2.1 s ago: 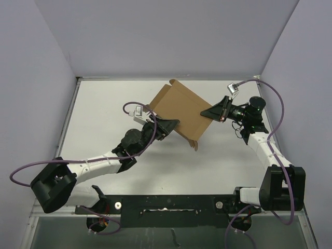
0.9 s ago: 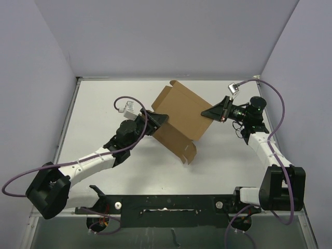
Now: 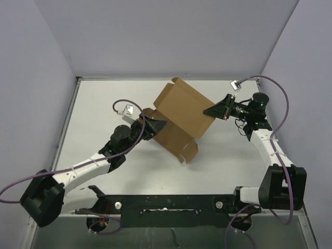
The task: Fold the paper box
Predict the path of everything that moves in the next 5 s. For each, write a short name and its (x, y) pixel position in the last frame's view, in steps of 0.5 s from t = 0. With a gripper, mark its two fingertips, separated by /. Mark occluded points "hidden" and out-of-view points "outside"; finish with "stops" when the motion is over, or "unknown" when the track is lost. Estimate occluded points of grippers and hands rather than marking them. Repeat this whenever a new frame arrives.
brown cardboard box: (180, 119) (182, 120) (183, 120) (184, 119) (189, 136) (189, 137) (188, 137) (187, 127) (186, 133) (185, 137) (184, 140)
robot's left gripper: (160, 125)/(166, 121) (150, 88)/(160, 84) (168, 89)/(183, 82) (161, 101)/(180, 102) (134, 135)/(149, 140) (142, 141)/(153, 145) (155, 140)/(156, 140) (155, 128)/(156, 129) (155, 135)/(156, 135) (154, 137)/(155, 137) (153, 141)/(153, 141)
robot's right gripper: (204, 111)/(204, 111) (207, 114)/(207, 114) (208, 115)/(208, 115) (207, 112)/(208, 111) (209, 119)/(209, 119) (208, 119)/(209, 118) (207, 119)/(207, 118) (206, 111)/(207, 110) (204, 123)/(204, 122) (202, 126)/(202, 125) (202, 130)/(202, 129)

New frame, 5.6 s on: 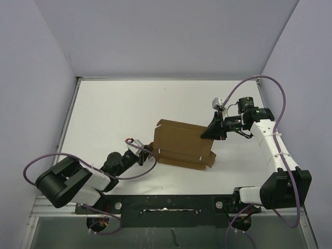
robot's left gripper: (151, 146)/(153, 147) (141, 145)/(146, 149) (136, 150)/(139, 151) (148, 147)/(150, 149) (153, 152)/(156, 155) (153, 153)/(157, 158) (155, 149)/(159, 155) (156, 146)/(161, 152) (154, 143)/(159, 148) (153, 139)/(161, 146) (158, 140)/(163, 145)

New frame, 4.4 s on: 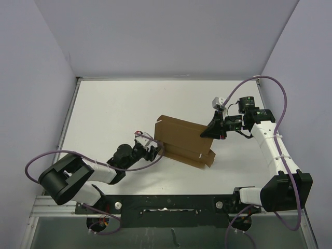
brown cardboard box: (184, 142) (184, 141) (182, 138) (179, 134) (179, 136) (180, 139) (180, 139) (179, 139) (179, 140) (178, 144) (176, 145)
robot's left gripper: (153, 139)/(161, 146) (157, 140)/(163, 146) (160, 141)/(161, 142) (155, 138)/(156, 139) (153, 143)/(157, 146) (147, 145)/(155, 149) (146, 147)/(154, 150) (153, 146)/(153, 146) (146, 143)/(157, 147) (143, 115)/(151, 118) (160, 120)/(163, 123)
robot's right gripper: (200, 135)/(200, 134) (200, 135)/(200, 134) (199, 134)/(199, 133) (196, 125)/(196, 124) (195, 124)/(195, 124) (197, 124)/(197, 123) (197, 124)/(197, 123) (197, 124)/(197, 123) (197, 124)/(197, 124) (196, 129)/(196, 128) (193, 130)/(193, 129)

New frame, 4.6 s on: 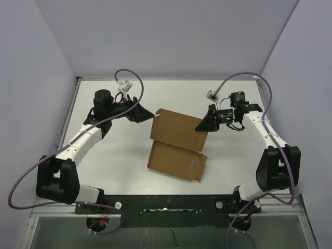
brown cardboard box: (178, 145) (176, 146) (171, 144) (167, 143) (167, 147) stops
robot's left gripper: (148, 112)/(154, 115) (163, 121)/(163, 122) (159, 124)/(160, 125) (147, 131)/(147, 131) (144, 134)/(144, 135) (144, 135)/(144, 135) (144, 136)/(145, 136) stops
robot's right gripper: (195, 129)/(195, 129) (193, 130)/(193, 130) (195, 131)/(195, 126) (198, 139)/(198, 137) (191, 140)/(191, 140) (188, 137)/(188, 137) (185, 138)/(186, 138) (185, 140)/(186, 139) (180, 145)/(180, 144) (176, 144)/(177, 143) (177, 143)/(177, 142)

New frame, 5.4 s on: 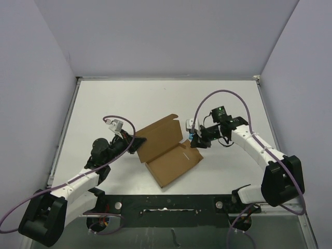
brown cardboard box: (168, 150) (167, 152) (167, 153) (167, 154) (167, 155) (169, 153) (169, 152) (172, 140) (173, 133) (171, 130) (169, 132)
robot's left gripper: (145, 138)/(146, 138) (146, 138)/(146, 139) (146, 139)/(147, 139) (147, 139)/(147, 139) (147, 140)/(147, 140) (147, 139)/(148, 139) (147, 138)/(148, 138) (150, 131)/(151, 132) (157, 126)/(157, 126) stops
robot's right gripper: (191, 147)/(191, 145) (202, 162)/(202, 161) (197, 161)/(197, 160) (189, 169)/(188, 169) (189, 170)/(189, 168) (198, 152)/(200, 144) (196, 152)/(197, 149) (198, 141)/(198, 140) (198, 136)/(199, 136) (195, 128)/(195, 128) (190, 124)/(191, 123)

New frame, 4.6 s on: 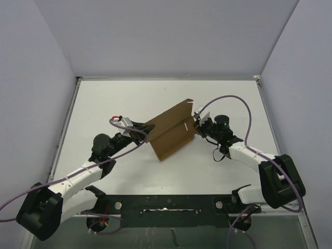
brown cardboard box: (171, 130) (169, 132) (158, 134) (156, 138) (158, 141) stops
robot's left gripper: (154, 124)/(155, 125) (154, 128)/(154, 128) (143, 130)/(143, 130) (142, 131)/(142, 132) (143, 133)/(144, 134) stops
robot's right gripper: (194, 125)/(195, 124) (189, 124)/(190, 123) (174, 124)/(174, 123) (174, 127)/(175, 126) (178, 133)/(181, 127) (185, 115)/(185, 114) (178, 132)/(178, 132) (176, 133)/(176, 132) (175, 138)/(175, 134) (176, 138)/(177, 133) (183, 131)/(184, 127)

